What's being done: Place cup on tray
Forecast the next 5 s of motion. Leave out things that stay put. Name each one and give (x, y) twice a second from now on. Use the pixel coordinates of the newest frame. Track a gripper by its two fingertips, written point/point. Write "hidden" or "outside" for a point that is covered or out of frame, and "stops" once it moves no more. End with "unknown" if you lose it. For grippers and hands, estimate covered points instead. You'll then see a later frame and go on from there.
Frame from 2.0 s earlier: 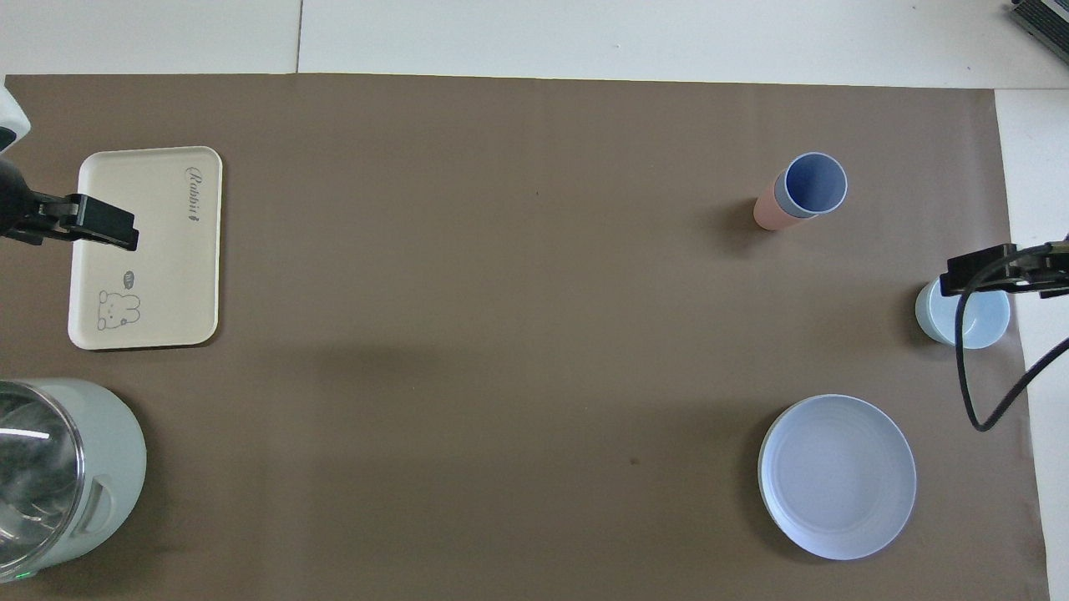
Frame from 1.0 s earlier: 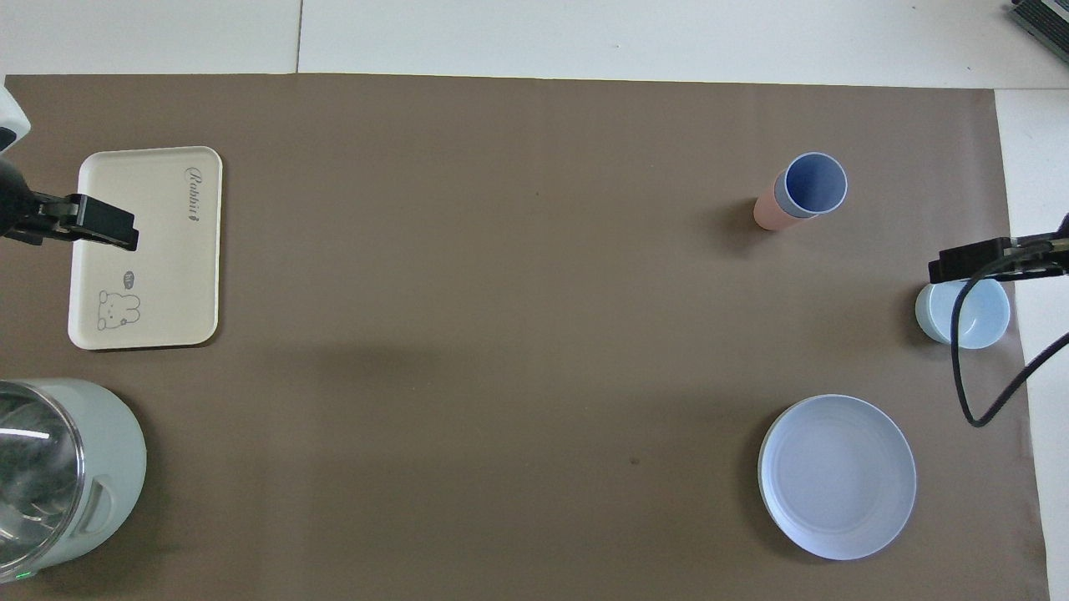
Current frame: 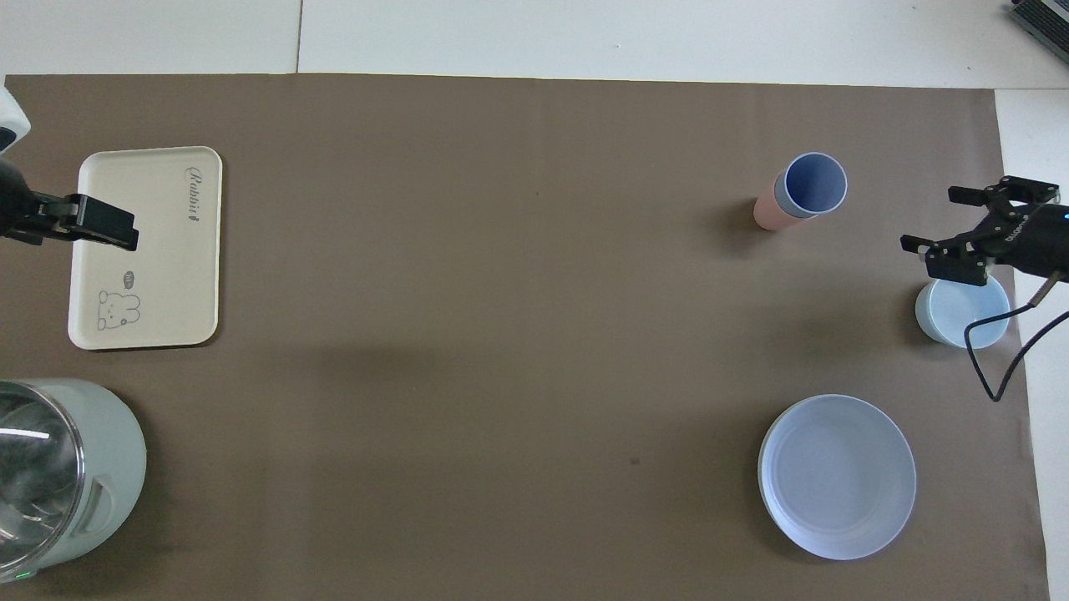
blue ribbed cup: (805, 189) (805, 189) (805, 189) (805, 189) (805, 189) (806, 185) (800, 185) (795, 183) (804, 171) (801, 169) (772, 200)
pink cup: (790, 199) (790, 199) (790, 199) (790, 199) (790, 199) (789, 197) (784, 197) (780, 196) (793, 183) (804, 185) (787, 225)
robot's right gripper: (950, 194)/(905, 239) (896, 195)/(859, 237) (854, 199)/(821, 238) (827, 186)/(794, 226) (821, 182)/(787, 222) (817, 174)/(781, 212) (801, 173)/(766, 211) (788, 170)/(756, 204) (811, 144)/(773, 180) (841, 158)/(801, 201) (809, 199)/(766, 248)

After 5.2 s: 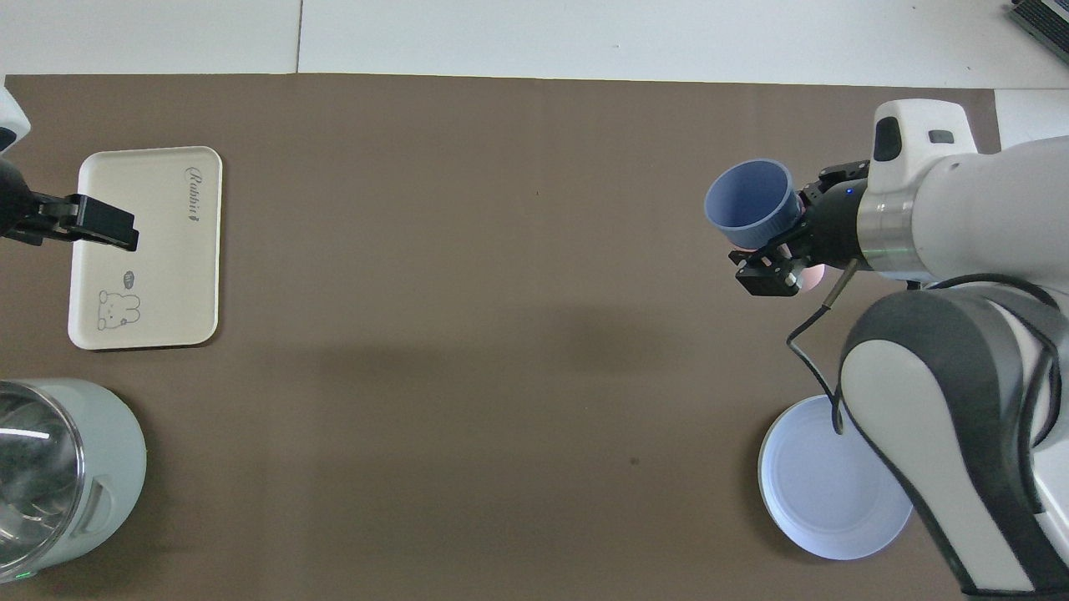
blue ribbed cup: (760, 214) (729, 222) (643, 222) (631, 223) (623, 224) (622, 223) (542, 173) (456, 133) (277, 134) (142, 158) (88, 191)
pink cup: (780, 242) (754, 254) (678, 255) (670, 255) (663, 255) (662, 254) (657, 247) (657, 235) (721, 185) (781, 150) (818, 137)
robot's left gripper: (127, 235)/(37, 230) (193, 242)/(109, 239) (377, 215)/(324, 254) (537, 183)/(501, 229) (601, 216)/(575, 245) (593, 227)/(589, 231) (519, 164)/(515, 169) (351, 124)/(347, 128) (136, 133)/(132, 135) (29, 179)/(24, 181) (58, 186)/(54, 188)
robot's right gripper: (782, 203)/(739, 255) (740, 211)/(694, 266) (671, 210)/(624, 264) (655, 211)/(608, 264) (657, 209)/(610, 262) (657, 209)/(611, 262) (659, 208)/(612, 261) (689, 176)/(639, 225) (774, 125)/(726, 168) (821, 111)/(777, 150) (821, 111)/(777, 150)

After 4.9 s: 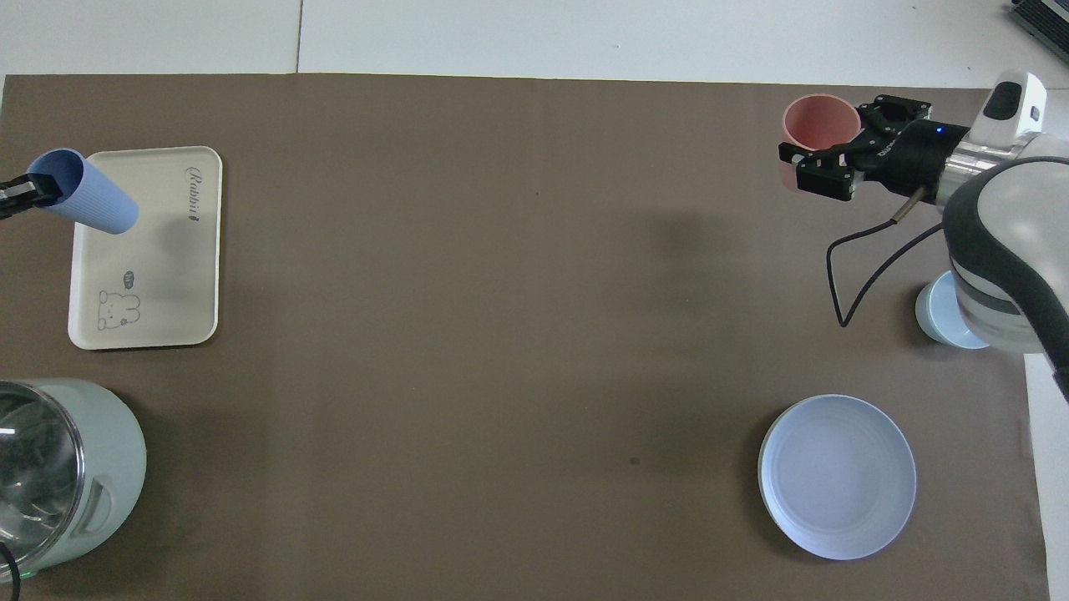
pink cup: (818, 137) (819, 137) (825, 151) (820, 165) (818, 178) (810, 191) (797, 205) (792, 211) stops
robot's left gripper: (53, 187)/(49, 189) (71, 190)/(66, 192) (85, 172)/(42, 189) (40, 175)/outside (90, 204)/outside (112, 261)/(14, 262) (120, 283)/(23, 286) (125, 280)/(30, 283) stops
robot's right gripper: (821, 111)/(777, 150) (824, 112)/(781, 149) (833, 127)/(790, 169) (822, 143)/(781, 183) (824, 158)/(783, 189) (806, 174)/(767, 204) (802, 186)/(765, 216) (824, 177)/(777, 210) (826, 172)/(768, 199) (838, 160)/(781, 204) (872, 143)/(824, 201)

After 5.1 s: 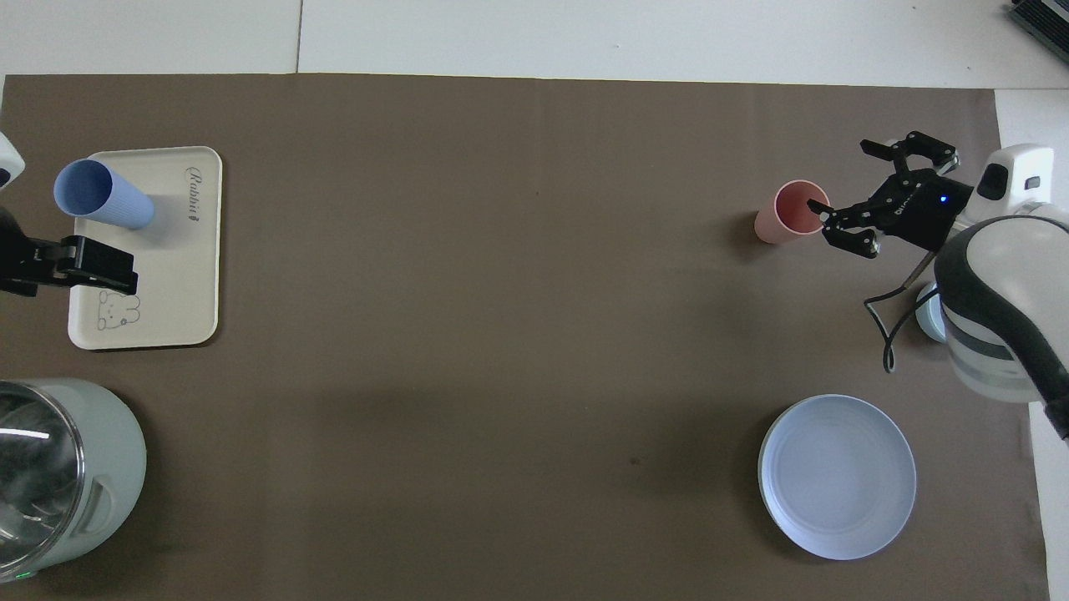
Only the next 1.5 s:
robot's right gripper: (879, 146)/(829, 203) (946, 238)/(874, 265) (1008, 289)/(920, 291) (1038, 294)/(945, 295)

